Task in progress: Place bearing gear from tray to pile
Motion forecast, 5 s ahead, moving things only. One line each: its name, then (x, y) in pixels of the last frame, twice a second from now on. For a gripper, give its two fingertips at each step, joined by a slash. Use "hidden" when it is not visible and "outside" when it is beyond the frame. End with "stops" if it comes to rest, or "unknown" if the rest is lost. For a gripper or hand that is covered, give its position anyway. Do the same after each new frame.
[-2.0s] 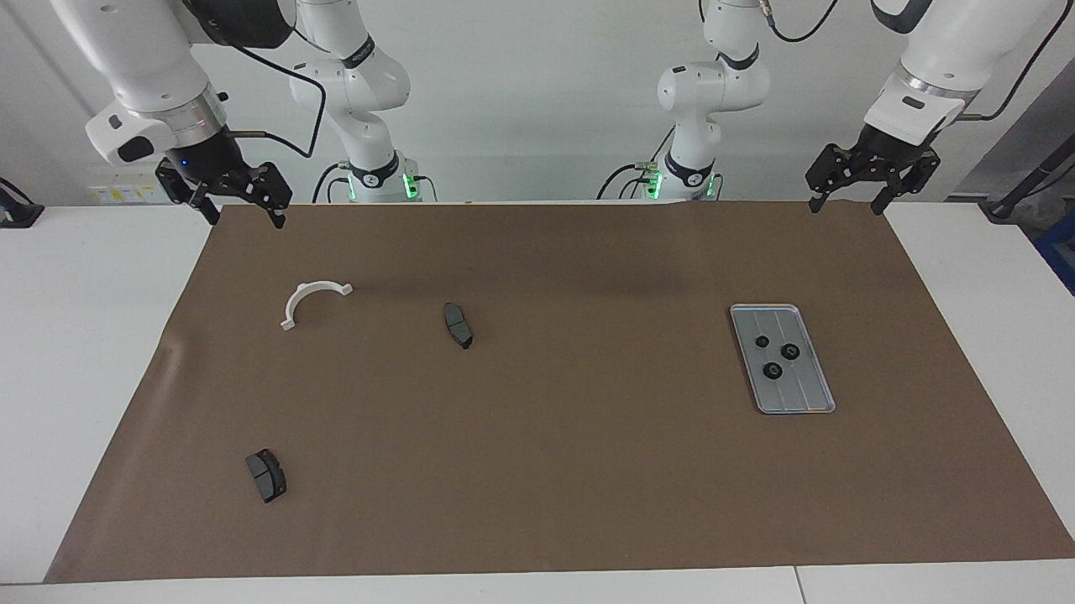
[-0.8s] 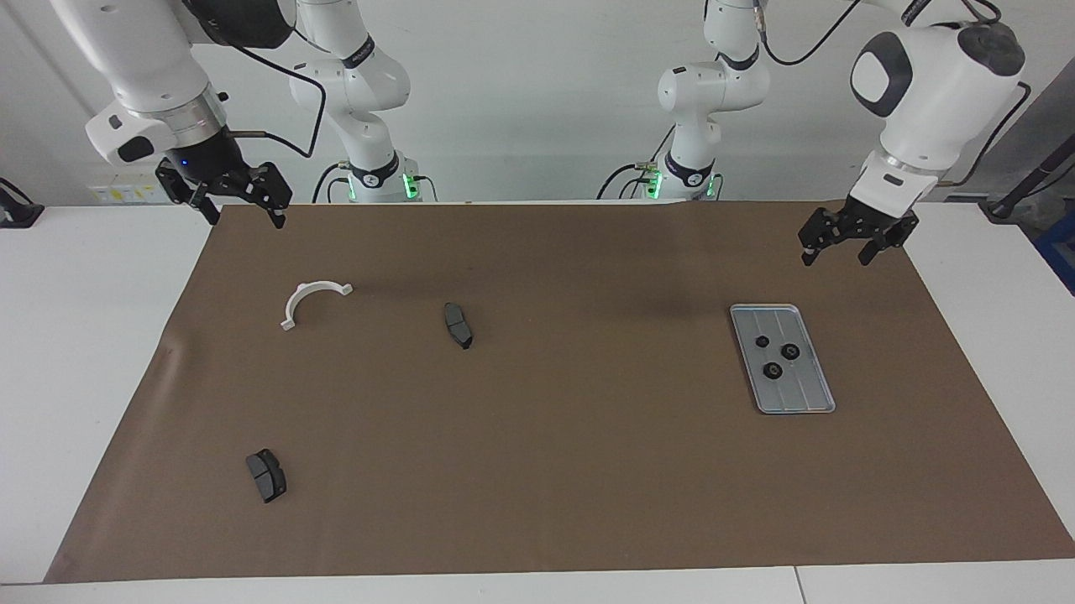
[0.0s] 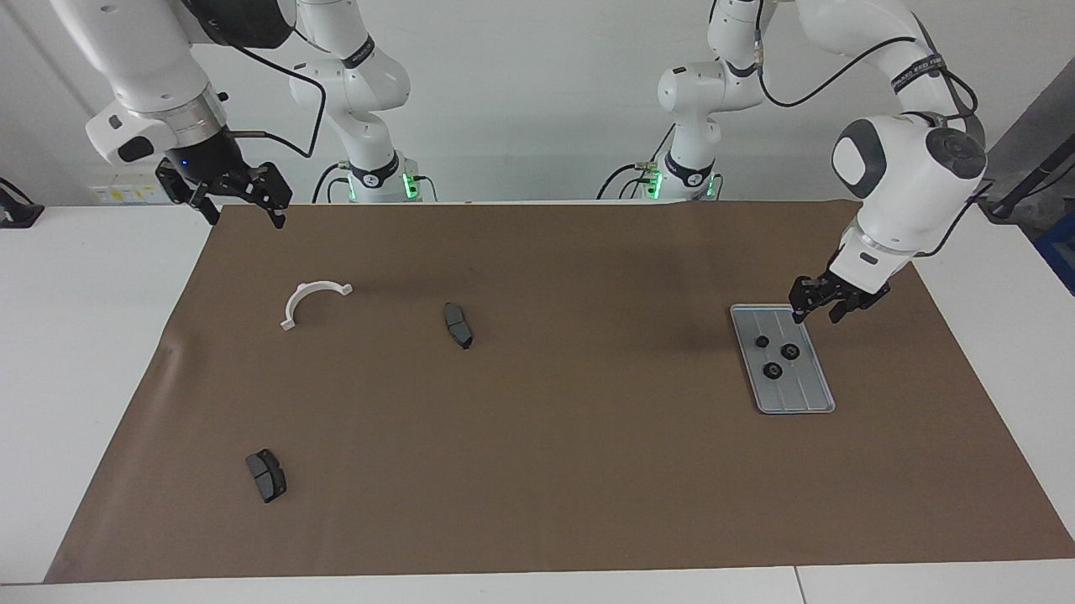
black bearing gear: (773, 371) (773, 371) (773, 371) (773, 371) (773, 371) (773, 370) (754, 363) (606, 329) (562, 335) stops
robot's left gripper: (789, 337)/(812, 336) (764, 366)/(790, 363) (766, 375)/(792, 372) (765, 375)/(788, 373) (766, 375)/(784, 373) (771, 372)/(787, 371) (689, 355)/(705, 350) (585, 329)/(601, 323) (556, 339)/(571, 334) (542, 343)/(578, 332) (643, 359)/(681, 350)

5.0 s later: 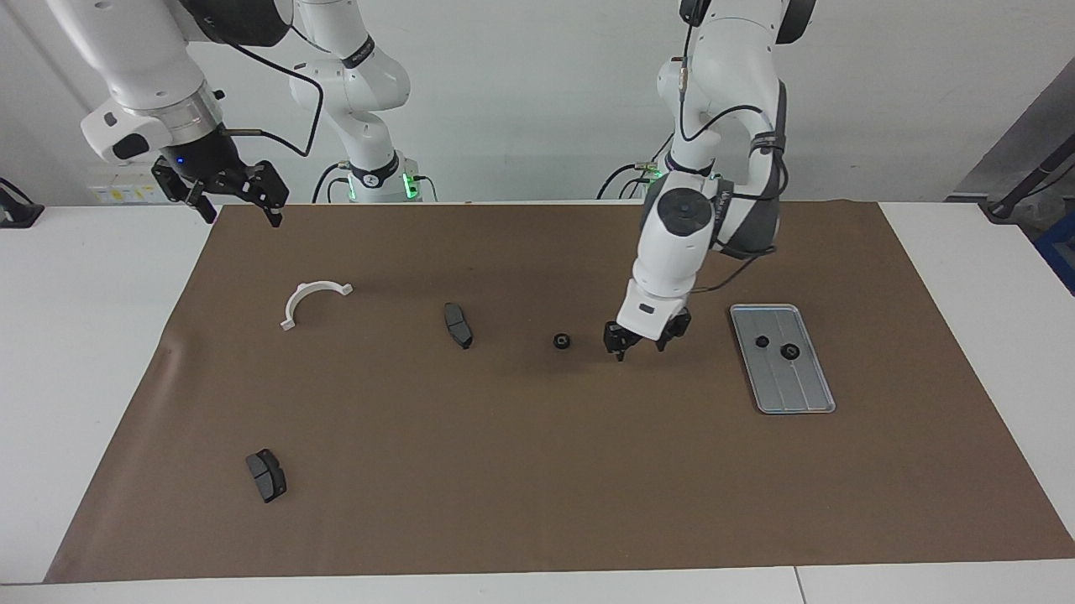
black bearing gear: (561, 341) (561, 341) (561, 341) (561, 341) (561, 341) (561, 341) (561, 341) (561, 341) (556, 341) (499, 344) (373, 363)
small black bearing gear: (763, 341) (763, 341) (763, 341) (763, 341) (763, 341) (763, 341) (763, 341) (758, 341) (727, 343) (617, 333) (555, 331)
robot's left gripper: (647, 359)/(684, 351) (737, 360)/(772, 359) (761, 352)/(794, 353) (759, 347)/(790, 347) (755, 344)/(782, 344) (754, 344)/(776, 344) (760, 345)/(771, 345) (752, 349)/(764, 349) (684, 346)/(695, 344) (614, 335)/(625, 333) (548, 335)/(559, 333)
robot's right gripper: (211, 217)/(272, 221) (282, 254)/(343, 251) (428, 313)/(481, 311) (519, 326)/(565, 324) (534, 345)/(578, 342) (539, 341)/(582, 338) (542, 343)/(577, 341) (546, 344)/(572, 342) (549, 346)/(565, 345) (487, 344)/(505, 343) (347, 366)/(366, 364)

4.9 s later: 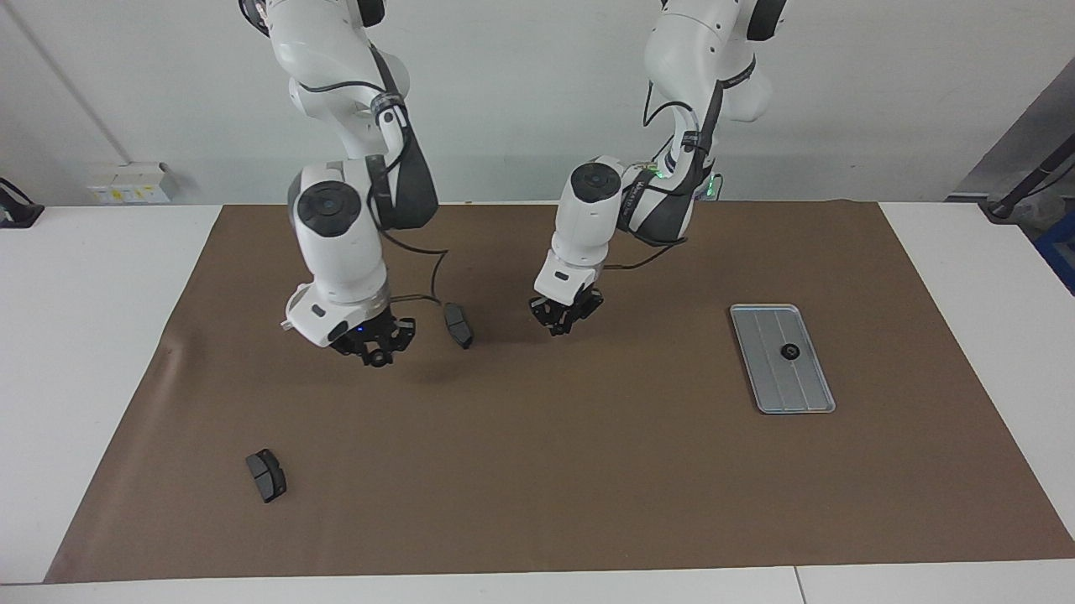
black bearing gear: (378, 359) (335, 392) (304, 416) stops
black bearing gear: (789, 351) (789, 351) (789, 351) (789, 351) (789, 351) (789, 351) (789, 351) (787, 351) (785, 351) (764, 355) (682, 350)
robot's left gripper: (552, 334)/(563, 332) (535, 339)/(554, 335) (585, 360)/(613, 353) (709, 365)/(738, 361) (781, 360)/(811, 358) (778, 359)/(811, 357) (778, 351)/(809, 349) (779, 351)/(803, 349) (783, 351)/(798, 350) (769, 356)/(785, 355) (676, 350)/(692, 347)
robot's right gripper: (361, 362)/(380, 361) (288, 392)/(307, 391) (290, 418)/(314, 417) (320, 387)/(372, 381) (448, 339)/(498, 333) (528, 328)/(573, 325) (528, 340)/(569, 338) (532, 339)/(567, 337) (538, 341)/(561, 339) stops

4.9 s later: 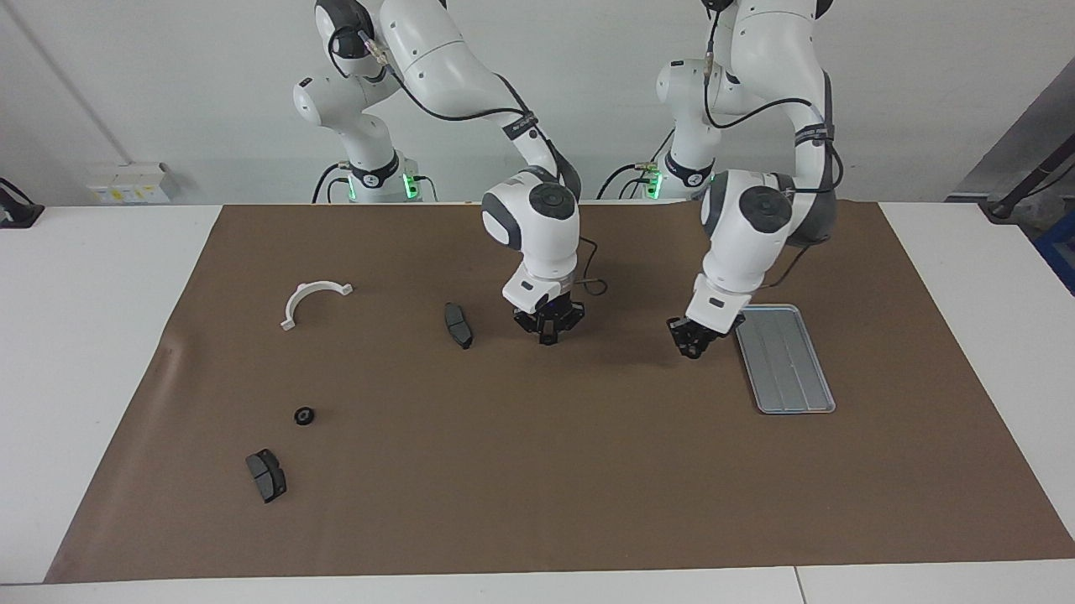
small black bearing gear: (548, 339) (501, 342) (375, 386) (355, 431) stops
black bearing gear: (690, 351) (618, 341) (561, 347) (558, 357) stops
robot's left gripper: (687, 352)/(703, 349) (616, 341)/(632, 338) (555, 349)/(571, 346) (543, 354)/(577, 347) (614, 343)/(659, 332) (743, 314)/(794, 311) (805, 275)/(859, 272) (805, 247)/(859, 244) (804, 246)/(857, 244) (807, 244)/(861, 241) (841, 226)/(900, 222)
robot's right gripper: (543, 341)/(554, 341) (498, 343)/(510, 343) (371, 386)/(385, 385) (347, 432)/(360, 431) (344, 434)/(370, 433) (356, 413)/(408, 411) (472, 356)/(521, 355) (534, 342)/(579, 342) (532, 355)/(577, 354) (533, 358)/(576, 357) (542, 361)/(565, 361)

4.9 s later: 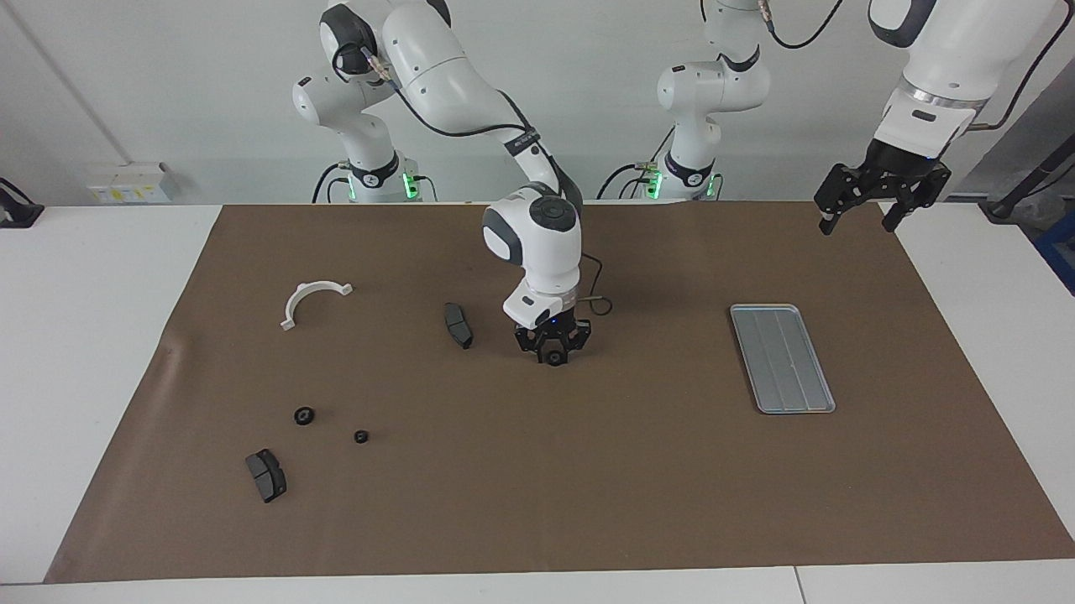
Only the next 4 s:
black bearing gear: (556, 357) (553, 357) (477, 357) (369, 362) (338, 367) stops
robot's left gripper: (831, 227)/(890, 224) (847, 239)/(908, 235) (831, 259)/(891, 256) stops
robot's right gripper: (540, 361)/(566, 361) (545, 362)/(562, 361) (471, 361)/(490, 362) (361, 366)/(380, 364) (330, 373)/(348, 370) (324, 368)/(360, 363) (301, 352)/(353, 354) (241, 301)/(297, 309) (190, 230)/(248, 237)

